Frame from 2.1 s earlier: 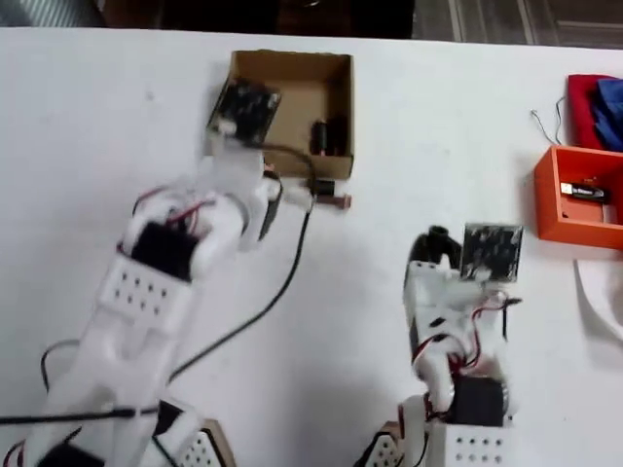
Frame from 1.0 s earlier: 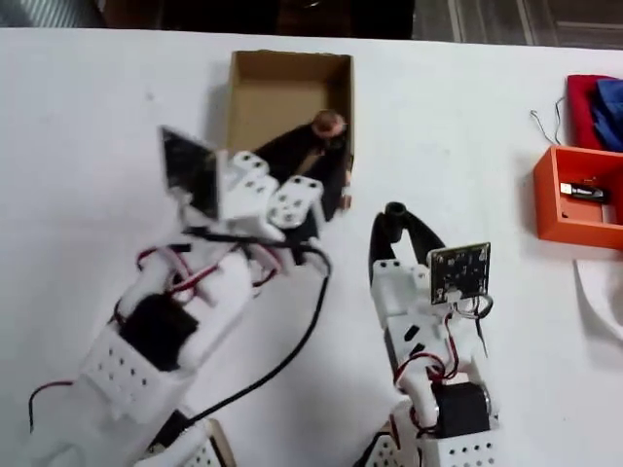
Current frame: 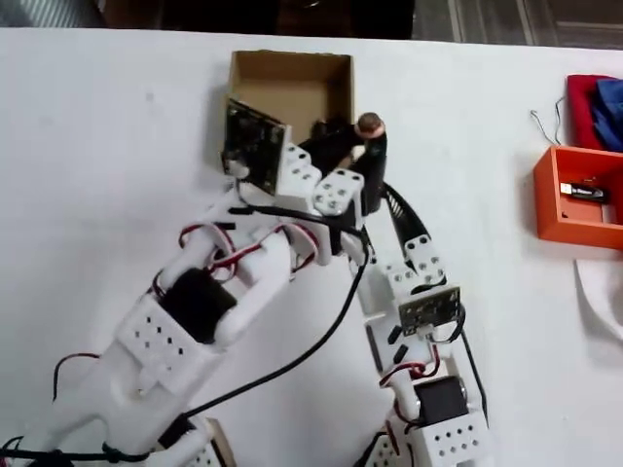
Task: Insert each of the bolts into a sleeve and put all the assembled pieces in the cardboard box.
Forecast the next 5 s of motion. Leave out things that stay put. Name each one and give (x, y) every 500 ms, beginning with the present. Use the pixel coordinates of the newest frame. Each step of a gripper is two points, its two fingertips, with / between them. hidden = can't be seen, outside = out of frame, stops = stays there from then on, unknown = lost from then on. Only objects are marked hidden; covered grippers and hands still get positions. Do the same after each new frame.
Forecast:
copper bolt: (369, 135) (373, 138) (378, 153) hidden hidden (372, 197) (360, 131) hidden hidden hidden hidden
black sleeve: hidden hidden hidden hidden hidden (369, 208) (356, 141) hidden hidden hidden hidden
left gripper: (356, 126)/(383, 134) (360, 129)/(387, 138) (366, 144)/(391, 155) (357, 146)/(393, 160) (344, 143)/(395, 162) (322, 128)/(383, 151) (174, 194)/(209, 201) (99, 267)/(116, 267) (105, 286)/(121, 286) stops
right gripper: (360, 190)/(386, 185) (360, 191)/(386, 186) (365, 192)/(391, 187) (363, 195)/(390, 190) (360, 197)/(387, 192) (357, 198)/(384, 193) (344, 138)/(368, 132) (317, 104)/(338, 99) (299, 112)/(319, 109) (295, 125)/(315, 122) (294, 132)/(314, 129)

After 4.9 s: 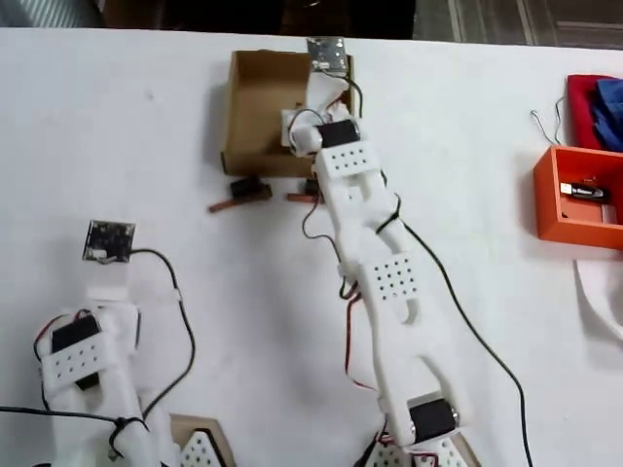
copper bolt: (241, 199) (241, 199) (241, 199) (241, 199) (241, 199) (241, 199) (241, 199) (241, 199) (241, 203) (241, 217) (241, 227)
left gripper: (105, 288)/(121, 288) (105, 288)/(121, 288) (105, 288)/(121, 288) (105, 288)/(121, 288) (105, 288)/(121, 288) (93, 289)/(108, 287) (80, 293)/(96, 290) stops
right gripper: (294, 131)/(314, 128) (294, 135)/(314, 132) (289, 138)/(315, 135) (291, 122)/(319, 119) (304, 115)/(331, 113) (248, 157)/(268, 141) (238, 196)/(248, 173) (240, 202)/(246, 180) (241, 203)/(245, 182) (243, 213)/(246, 192) (240, 207)/(243, 183)

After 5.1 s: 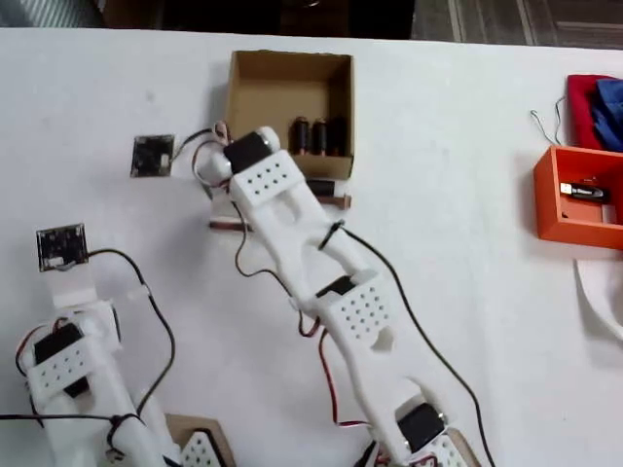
black sleeve: hidden hidden hidden hidden hidden hidden hidden (438, 192) (443, 239) (447, 246) (447, 246)
left gripper: (78, 294)/(93, 291) (78, 294)/(93, 291) (78, 294)/(93, 291) (78, 294)/(93, 291) (78, 294)/(93, 291) (78, 294)/(93, 291) (117, 267)/(134, 274) (165, 233)/(186, 253) (217, 195)/(232, 225) (234, 209)/(237, 240) (236, 209)/(238, 236)
right gripper: (239, 204)/(242, 179) (244, 201)/(247, 176) (249, 201)/(252, 176) (246, 200)/(248, 178) (245, 199)/(247, 180) (242, 184)/(251, 168) (309, 187)/(324, 175) (394, 194)/(414, 188) (431, 243)/(455, 242) (434, 249)/(458, 249) (434, 249)/(458, 249)

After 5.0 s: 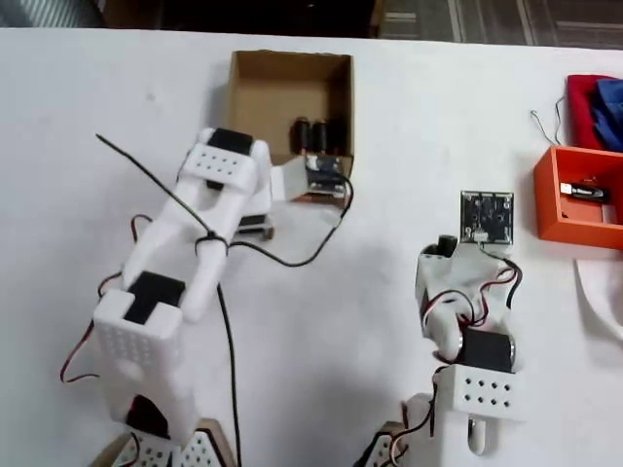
copper bolt: (242, 230) (242, 230) hidden hidden hidden hidden hidden (171, 193) (198, 168) (268, 151) (329, 134)
black sleeve: (447, 246) (447, 246) (447, 246) (447, 246) (448, 245) (445, 243) (430, 244) (410, 239) (369, 213) (356, 204) (354, 207)
left gripper: (236, 209)/(238, 236) (236, 212)/(239, 236) (239, 221)/(240, 236) (245, 208)/(247, 221) (243, 164)/(250, 176) (221, 137)/(235, 146) (183, 167)/(204, 174) (155, 185)/(183, 189) (172, 156)/(203, 154) (244, 133)/(274, 139) (310, 116)/(339, 127)
right gripper: (434, 249)/(458, 249) (434, 249)/(458, 249) (434, 249)/(458, 249) (434, 249)/(458, 249) (435, 247)/(460, 248) (431, 244)/(457, 245) (417, 244)/(442, 243) (397, 238)/(422, 236) (355, 209)/(382, 204) (342, 200)/(369, 192) (339, 203)/(366, 195)

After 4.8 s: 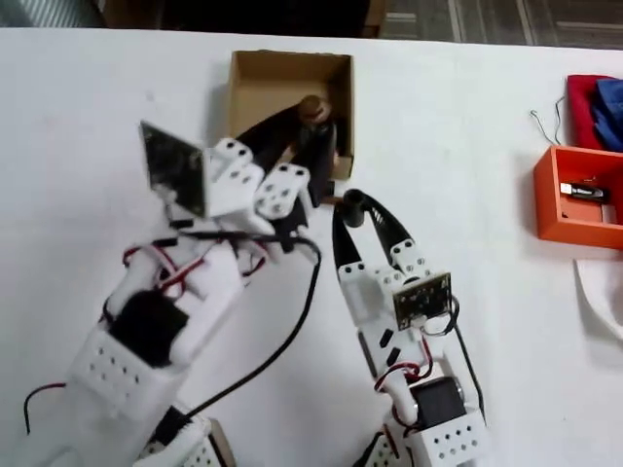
copper bolt: (321, 126) (340, 146) (349, 154) (355, 157) (357, 168) (356, 184) (355, 199) (353, 109) (318, 95) (283, 106) (282, 113)
black sleeve: (353, 207) (355, 207) (355, 207) hidden hidden hidden (354, 211) (350, 120) hidden hidden hidden
left gripper: (300, 107)/(330, 119) (324, 129)/(353, 140) (334, 138)/(363, 149) (342, 143)/(368, 154) (327, 146)/(354, 158) (293, 145)/(323, 160) (260, 143)/(293, 161) (122, 233)/(152, 238) (98, 273)/(126, 276) (107, 292)/(133, 296) (107, 292)/(133, 296)
right gripper: (339, 203)/(365, 196) (340, 202)/(366, 193) (341, 201)/(367, 193) (342, 202)/(368, 193) (342, 202)/(369, 194) (342, 202)/(369, 194) (341, 202)/(369, 195) (336, 120)/(364, 112) (305, 105)/(330, 99) (275, 113)/(297, 109) (273, 122)/(295, 118)

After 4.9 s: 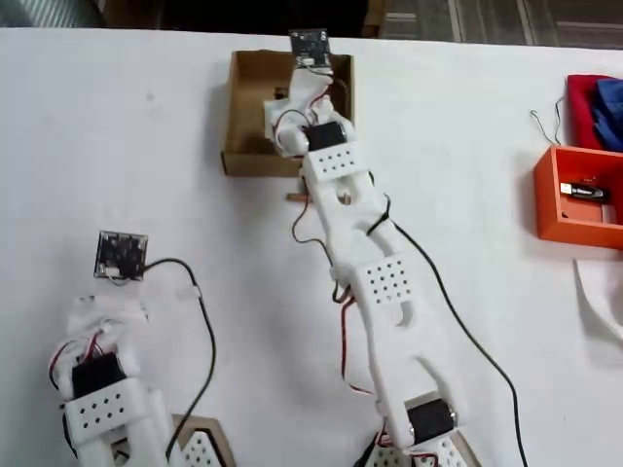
copper bolt: (282, 113) hidden hidden hidden hidden (283, 135) (283, 135) hidden hidden hidden (283, 135)
copper bolt: (319, 199) (319, 199) (319, 199) (319, 199) (319, 199) (319, 199) (319, 199) (319, 200) (318, 203) (317, 206) (312, 216)
right gripper: (274, 121)/(295, 117) (273, 127)/(296, 123) (272, 132)/(297, 129) (275, 134)/(302, 131) (293, 117)/(321, 116) (313, 108)/(341, 106) (330, 137)/(354, 130) (312, 190)/(327, 171) (313, 195)/(324, 177) (314, 199)/(322, 182) (310, 211)/(316, 194)

